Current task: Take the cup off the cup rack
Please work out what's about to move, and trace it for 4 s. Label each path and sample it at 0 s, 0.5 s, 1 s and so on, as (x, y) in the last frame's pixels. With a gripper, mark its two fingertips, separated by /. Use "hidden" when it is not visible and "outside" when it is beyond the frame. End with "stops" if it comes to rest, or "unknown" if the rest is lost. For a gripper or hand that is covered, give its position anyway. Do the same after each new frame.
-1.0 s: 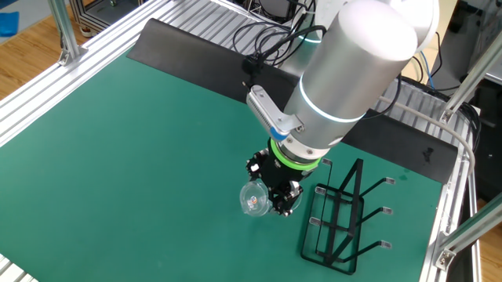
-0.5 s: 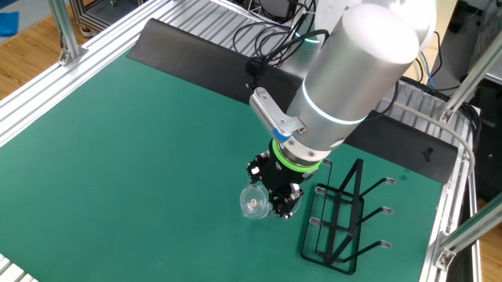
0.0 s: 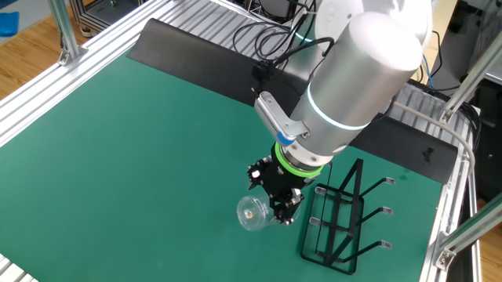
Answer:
clear glass mug: (267, 209) (267, 211) (267, 212) (264, 237) (261, 230) stops
gripper: (274, 220)/(254, 190) (274, 219)/(254, 190) (274, 220)/(254, 190) (274, 227)/(255, 197) (274, 226)/(255, 196) (274, 225)/(255, 198) (266, 221)/(254, 205) (250, 212)/(249, 210) (244, 213)/(244, 213)

